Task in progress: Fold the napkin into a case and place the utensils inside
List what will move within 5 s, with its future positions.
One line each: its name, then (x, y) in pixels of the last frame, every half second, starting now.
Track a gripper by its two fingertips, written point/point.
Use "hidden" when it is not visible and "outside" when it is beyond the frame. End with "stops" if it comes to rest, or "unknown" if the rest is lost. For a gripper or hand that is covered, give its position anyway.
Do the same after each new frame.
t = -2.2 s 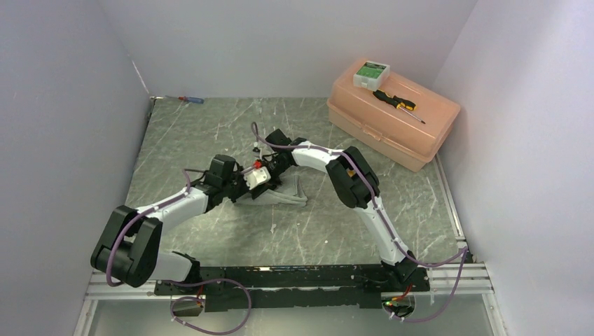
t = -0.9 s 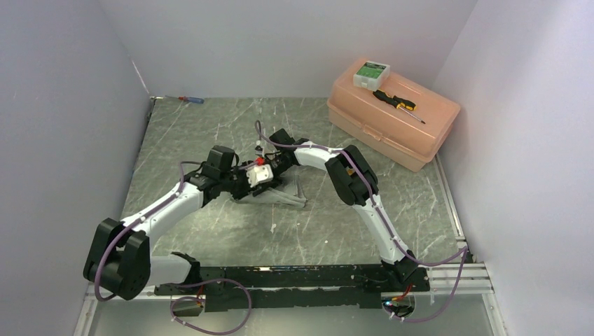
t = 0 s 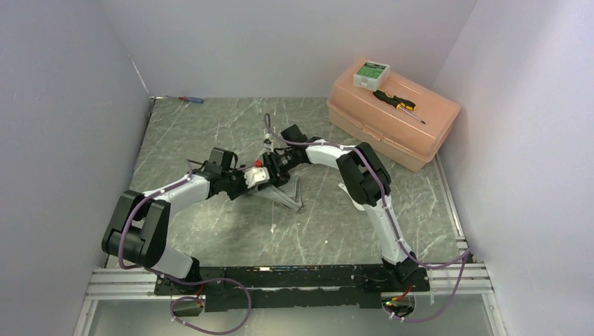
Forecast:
robot's left gripper: (247, 187)/(249, 192) (248, 192)/(249, 193) (248, 193)/(248, 193) (248, 192)/(248, 192) (247, 185)/(249, 186) (246, 179)/(249, 183) (253, 164)/(257, 172) (254, 159)/(259, 169) (259, 159)/(262, 167) (268, 174)/(270, 183) (268, 180)/(268, 189)
robot's right gripper: (259, 189)/(265, 190) (275, 193)/(282, 189) (276, 206)/(285, 191) (271, 211)/(279, 193) (276, 198)/(276, 197) (276, 199)/(277, 197) (274, 200)/(275, 199) (272, 206)/(272, 205) (272, 206)/(272, 206) (279, 192)/(279, 192) (278, 195)/(279, 195)

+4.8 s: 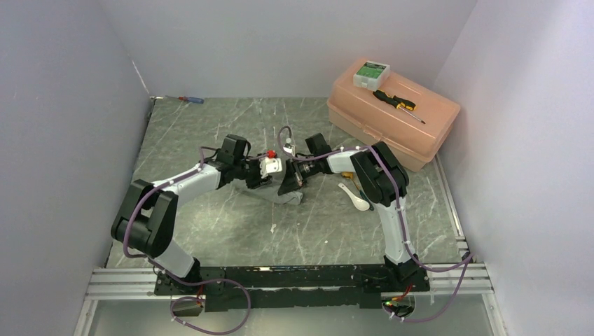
robot's left gripper: (270, 173)/(271, 182) (263, 184)/(263, 192) stops
robot's right gripper: (278, 194)/(279, 194) (277, 198)/(278, 198) (276, 187)/(280, 184) (273, 197)/(273, 197) (283, 209)/(285, 206) (294, 200)/(298, 194) (287, 207)/(299, 192) (290, 202)/(291, 201) (289, 204)/(302, 192) (290, 197)/(297, 188) (276, 196)/(276, 196)

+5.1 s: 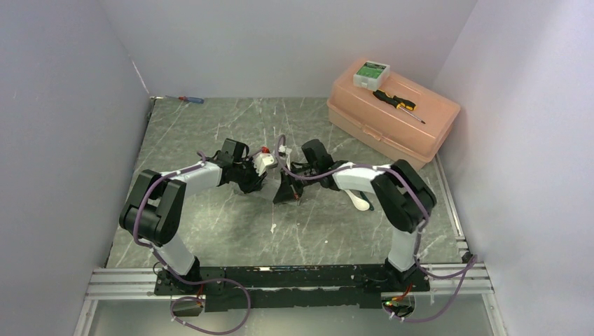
robot's left gripper: (259, 185)/(260, 188) (258, 184)/(260, 188) (258, 184)/(260, 188) (258, 184)/(260, 188) (256, 182)/(259, 188) (248, 156)/(254, 164) (235, 176)/(240, 184) (234, 179)/(237, 188) (237, 181)/(238, 185) stops
robot's right gripper: (274, 201)/(274, 201) (281, 202)/(281, 202) (281, 200)/(281, 200) (269, 194)/(269, 194) (274, 196)/(274, 196) (273, 197)/(273, 197) (264, 189)/(264, 189) (268, 191)/(268, 191) (269, 191)/(269, 191) (261, 180)/(261, 180) (251, 179)/(251, 179)

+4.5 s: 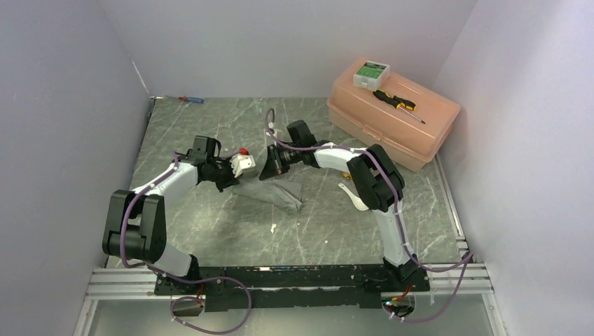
robot's left gripper: (240, 183)/(240, 183) (240, 183)/(240, 183) (240, 180)/(241, 187) (236, 180)/(237, 188) (236, 187)/(236, 189) (244, 178)/(244, 178) (246, 172)/(246, 172) stops
robot's right gripper: (260, 179)/(260, 179) (251, 180)/(251, 180) (251, 181)/(251, 181) (251, 182)/(251, 182) (250, 182)/(251, 182) (250, 183)/(250, 183) (250, 181)/(250, 181) (266, 170)/(266, 170) (262, 198)/(262, 198) (256, 180)/(256, 180) (246, 181)/(247, 181)

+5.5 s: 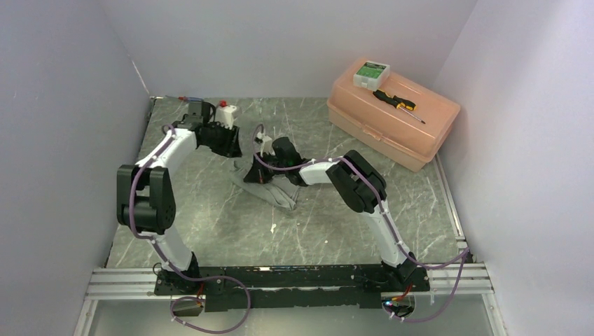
robot's left gripper: (235, 152)/(242, 155) (240, 157)/(245, 162) (242, 162)/(245, 168) (242, 163)/(244, 169) (244, 157)/(244, 157) (244, 165)/(244, 165) (245, 166)/(245, 166) (243, 163)/(243, 163) (242, 171)/(242, 171) stops
robot's right gripper: (245, 180)/(245, 180) (249, 179)/(249, 179) (250, 178)/(250, 178) (250, 179)/(250, 179) (251, 178)/(251, 178) (249, 174)/(249, 174) (245, 171)/(245, 171) (243, 171)/(243, 171) (244, 169)/(244, 169) (259, 165)/(260, 165) (249, 158)/(249, 158)

